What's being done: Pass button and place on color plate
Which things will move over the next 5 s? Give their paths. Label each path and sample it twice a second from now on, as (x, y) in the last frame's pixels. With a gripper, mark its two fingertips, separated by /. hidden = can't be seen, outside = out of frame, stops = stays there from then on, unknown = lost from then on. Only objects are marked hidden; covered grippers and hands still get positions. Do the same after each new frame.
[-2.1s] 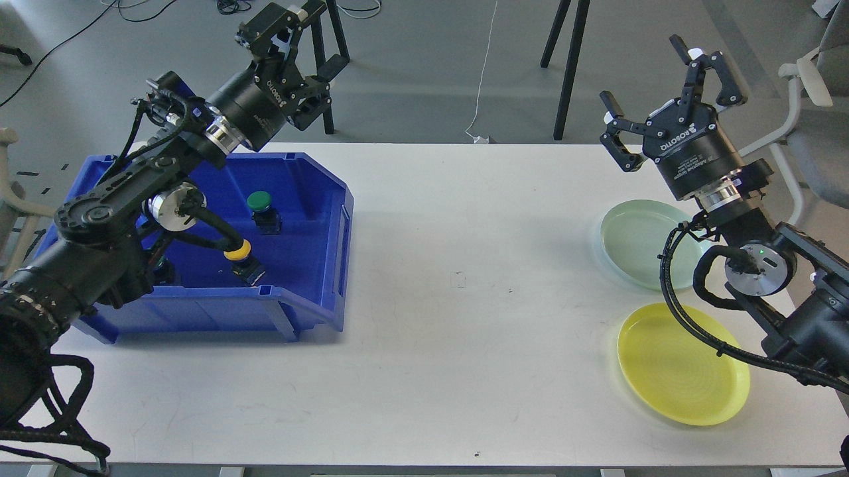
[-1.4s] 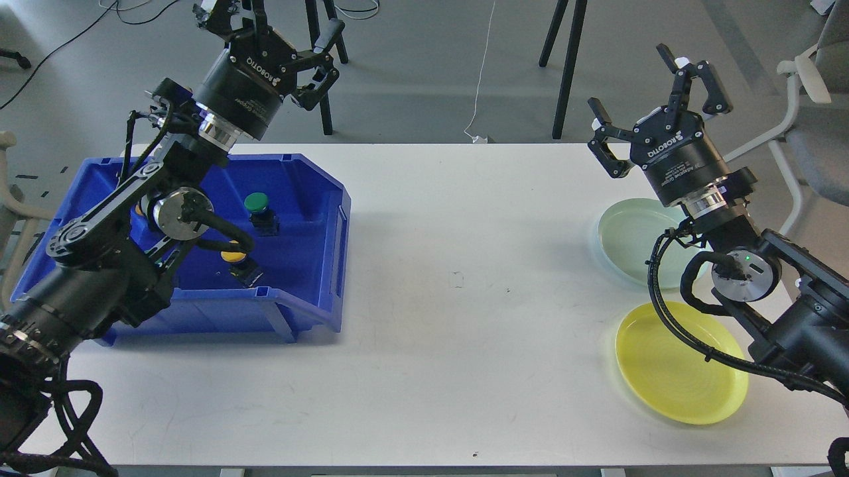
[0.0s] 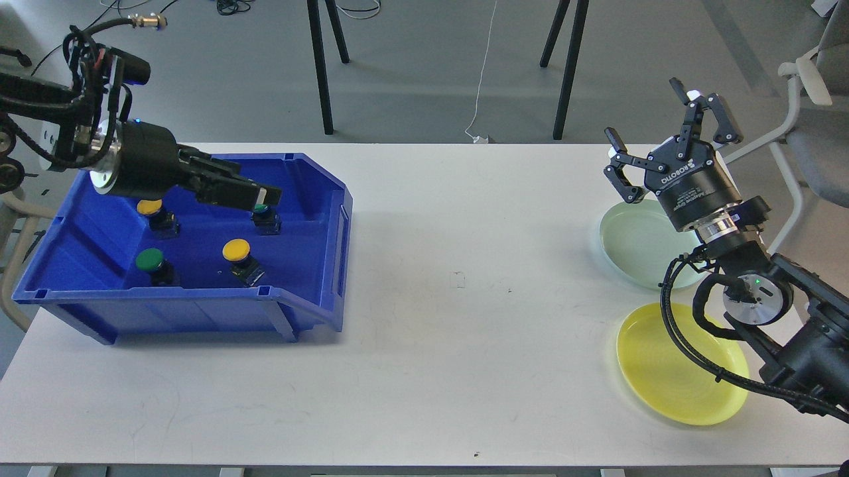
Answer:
yellow push button: (243, 261) (243, 261) (243, 261) (244, 261) (247, 261) (248, 257) (278, 216) (394, 112) (453, 145) stops
robot's left gripper: (267, 198)/(227, 179) (242, 228)/(201, 208) (247, 240)/(206, 222) (250, 254)/(209, 236) (258, 261)/(220, 243) (248, 259)/(235, 253) (253, 204)/(251, 203) (409, 123)/(409, 127) (440, 142)/(440, 145) stops
robot's right gripper: (670, 81)/(610, 126) (669, 98)/(611, 142) (668, 104)/(611, 147) (668, 111)/(611, 153) (668, 117)/(612, 159) (668, 123)/(612, 164) (683, 114)/(624, 154) (610, 81)/(561, 134) (507, 132)/(474, 180) (473, 113)/(441, 156) (437, 139)/(437, 139)

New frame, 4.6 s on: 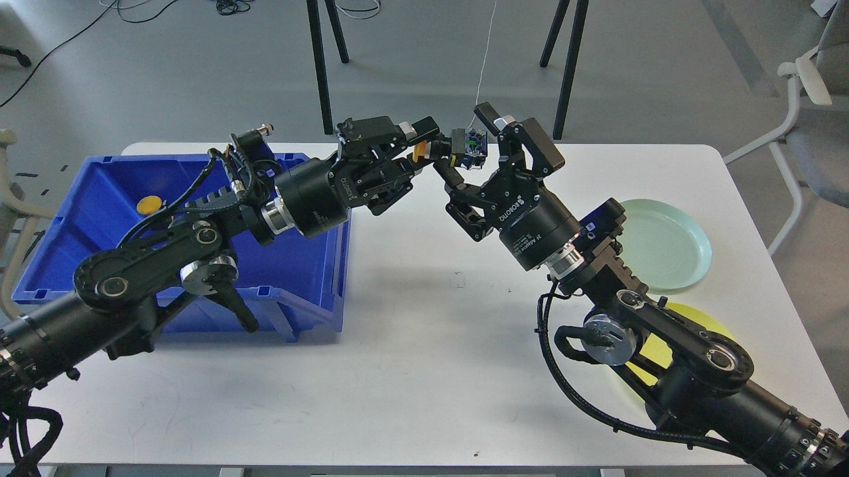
yellow push button: (451, 150) (448, 149) (458, 151) (637, 229) (710, 352) (681, 361) (678, 355) stops
robot's left gripper: (437, 145)/(437, 149) (435, 141)/(437, 154) (413, 110)/(427, 164) (410, 112)/(423, 166) (410, 114)/(424, 168) (409, 117)/(423, 170) (377, 78)/(395, 135) (215, 217)/(174, 207) (170, 249)/(123, 234) (170, 259)/(124, 246) (172, 263)/(143, 255)
robot's right gripper: (448, 125)/(446, 127) (439, 138)/(439, 138) (450, 138)/(450, 138) (703, 268)/(703, 268) (728, 335)/(709, 362) (717, 334)/(691, 367) (803, 264)/(730, 297) (844, 229)/(754, 254) (845, 248)/(759, 272) (845, 252)/(759, 276) (846, 257)/(761, 280)

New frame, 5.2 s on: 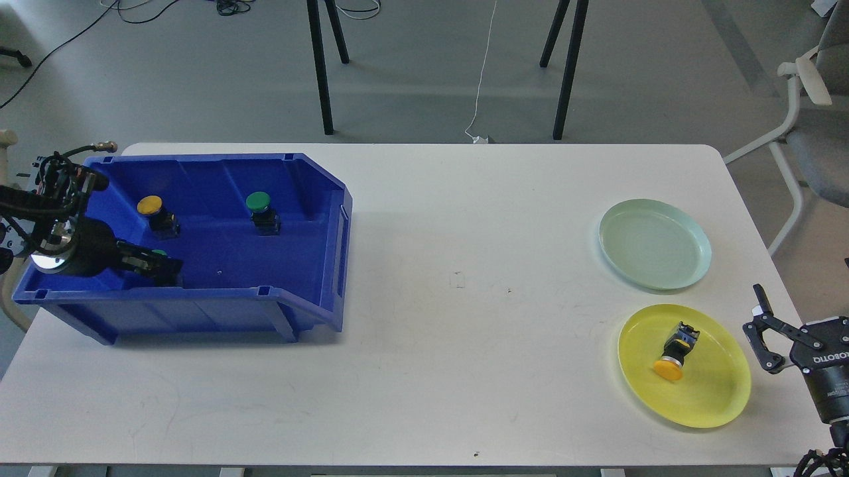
green push button: (163, 269) (179, 253) (296, 245) (414, 237) (454, 235) (450, 233) (456, 226) (622, 209) (732, 234) (668, 243) (627, 257)
robot's left gripper: (167, 266)/(150, 261) (178, 223)/(176, 222) (441, 219)/(441, 222) (440, 229)/(439, 233) (439, 226)/(439, 230) (438, 224)/(438, 228) (431, 208)/(429, 248) (429, 201)/(428, 241) (426, 197)/(426, 238) (426, 197)/(426, 238) (413, 167)/(419, 212)
robot's right gripper: (847, 258)/(762, 282) outside/(764, 282) (817, 254)/(738, 284) (554, 195)/(509, 244) (460, 207)/(428, 259) (444, 216)/(444, 216) (453, 209)/(453, 209) (630, 188)/(630, 188) (728, 221)/(728, 221) (669, 206)/(687, 234) (695, 130)/(691, 174)

